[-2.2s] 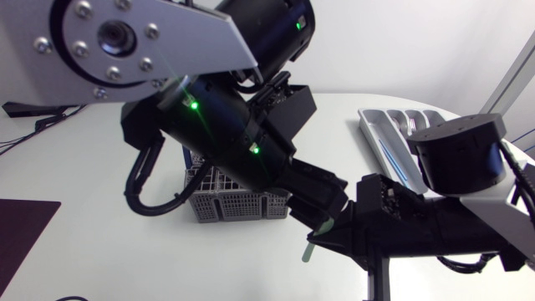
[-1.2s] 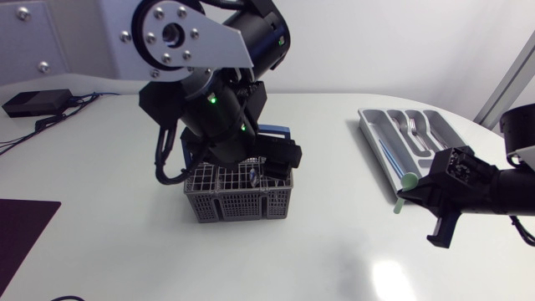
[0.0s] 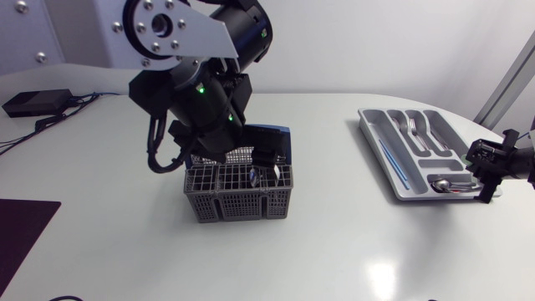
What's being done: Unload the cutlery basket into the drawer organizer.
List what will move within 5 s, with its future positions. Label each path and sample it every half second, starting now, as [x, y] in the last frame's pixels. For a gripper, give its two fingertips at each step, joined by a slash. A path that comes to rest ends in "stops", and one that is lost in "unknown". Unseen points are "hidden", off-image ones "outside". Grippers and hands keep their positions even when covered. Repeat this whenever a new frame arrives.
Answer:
light green plastic spoon: [468, 168] [456, 183] [462, 187] [464, 188] hidden hidden hidden hidden hidden hidden hidden
robot's left gripper: [221, 165]/[265, 175] [219, 167]/[263, 177] [213, 165]/[258, 174] [214, 166]/[258, 177] [223, 168]/[265, 182] [227, 172]/[265, 186] [232, 177]/[262, 188] [238, 183]/[259, 191] [244, 183]/[255, 187] [249, 186]/[255, 189] [256, 189]/[258, 189]
robot's right gripper: [466, 171]/[466, 171] [467, 177]/[470, 172] [466, 183]/[475, 164] [447, 175]/[464, 146] [406, 186]/[423, 153] [361, 199]/[378, 165] [336, 209]/[354, 175] [320, 220]/[338, 184] [311, 224]/[329, 187] stops

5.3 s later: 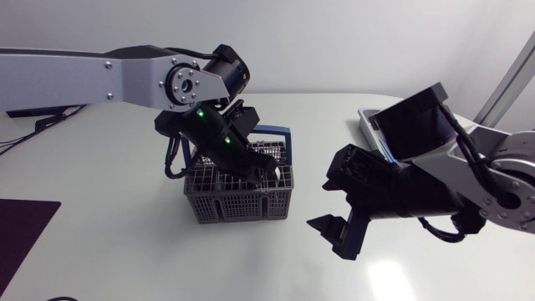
small metal spoon: [257, 186] [257, 177] [257, 166] [263, 159] [278, 176] [287, 190] [289, 192] [292, 193] [298, 190] [339, 182] [387, 173]
robot's left gripper: [258, 189]/[259, 189] [257, 181]/[258, 181] [254, 164]/[255, 165] [254, 153]/[255, 153] [277, 181]/[278, 182] [289, 201]/[290, 202] [289, 201]/[290, 202] [288, 200]/[290, 201] [272, 175]/[298, 186] [252, 136]/[293, 131] [252, 160]/[293, 161]
robot's right gripper: [307, 227]/[325, 190] [305, 230]/[322, 191] [305, 229]/[322, 190] [309, 220]/[329, 179] [304, 231]/[321, 188] [296, 229]/[308, 191] [280, 222]/[288, 197] [281, 207]/[282, 202] [286, 202]/[286, 202] [321, 206]/[321, 206] [379, 181]/[379, 181]

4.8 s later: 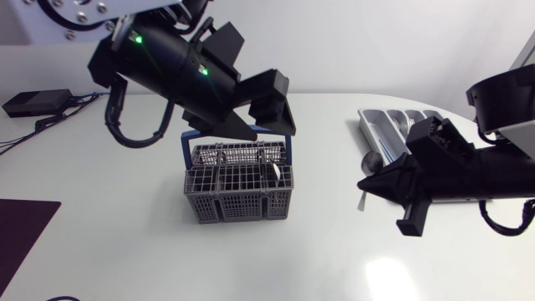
small metal spoon: [369, 176] [414, 168] [452, 161] [462, 162] [462, 169] [459, 176] [457, 184] hidden hidden hidden hidden
robot's left gripper: [255, 145]/[297, 141] [250, 167]/[292, 167] [252, 174]/[295, 173] [255, 181]/[299, 176] [253, 186]/[297, 179] [245, 171]/[286, 162] [241, 170]/[282, 165] [246, 170]/[281, 167] [262, 174]/[280, 173] [270, 171]/[283, 170] [273, 176]/[284, 175]
robot's right gripper: [357, 188]/[357, 188] [406, 182]/[406, 182] [445, 170]/[445, 170] [459, 166]/[459, 166] [461, 175]/[469, 166] [452, 172]/[473, 147] [421, 173]/[444, 141] [388, 186]/[411, 154] [370, 195]/[393, 163] [365, 200]/[388, 168] [364, 203]/[386, 171]

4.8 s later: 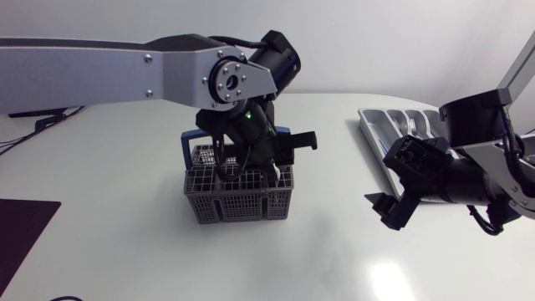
white plastic spoon: [276, 180] [276, 180] [276, 180] [276, 183] [276, 184] [276, 181] [275, 167] [278, 156] [285, 152] [294, 159] [302, 166]
robot's left gripper: [273, 176]/[284, 175] [275, 176]/[286, 175] [276, 178]/[285, 178] [277, 179]/[283, 178] [279, 180]/[280, 180] [279, 179]/[279, 179] [281, 159]/[281, 159] [282, 146]/[283, 146] [287, 151]/[288, 151] [299, 157]/[300, 157] [302, 157]/[303, 156]
robot's right gripper: [364, 200]/[387, 168] [362, 204]/[385, 171] [361, 206]/[383, 173] [360, 209]/[381, 176] [360, 210]/[381, 177] [360, 210]/[381, 176] [357, 212]/[378, 177] [357, 211]/[378, 175] [349, 210]/[373, 172] [323, 187]/[348, 155] [305, 171]/[322, 151]

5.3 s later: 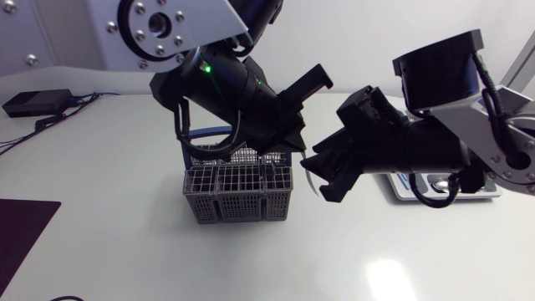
white plastic spoon: [308, 170] [306, 169] [305, 168] [315, 176] [359, 173] [414, 171] [458, 171] [466, 173] [466, 187] stops
robot's left gripper: [304, 155]/[304, 155] [304, 153]/[305, 153] [300, 159]/[319, 147] [271, 132]/[311, 96] [247, 152]/[293, 130] [234, 167]/[280, 164] [233, 169]/[277, 173] [231, 171]/[274, 178] [236, 173]/[278, 180] [236, 168]/[277, 174] [237, 167]/[275, 172]
robot's right gripper: [300, 166]/[314, 152] [299, 164]/[304, 159] [299, 168]/[299, 168] [306, 179]/[306, 179] [353, 178]/[353, 178] [405, 173]/[405, 173] [449, 173]/[449, 173] [462, 175]/[462, 175] [467, 188]/[469, 174] [457, 187]/[464, 157] [418, 181]/[430, 149]

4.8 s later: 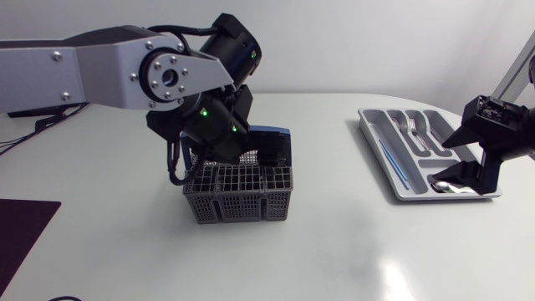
robot's left gripper: [236, 167]/[275, 171] [242, 163]/[279, 166] [252, 169]/[283, 169] [258, 168]/[283, 168] [265, 172]/[279, 171] [269, 171]/[278, 171] [271, 171]/[276, 171] [272, 172]/[275, 171] [273, 172]/[275, 172] [277, 173]/[278, 172] [277, 163]/[279, 163]
robot's right gripper: [432, 182]/[442, 149] [390, 195]/[404, 162] [371, 214]/[385, 182] [362, 220]/[375, 186] [354, 225]/[367, 190] [336, 232]/[348, 195] [328, 235]/[340, 198] [323, 237]/[337, 200] [320, 240]/[334, 203] [321, 243]/[334, 205] [321, 245]/[335, 207]

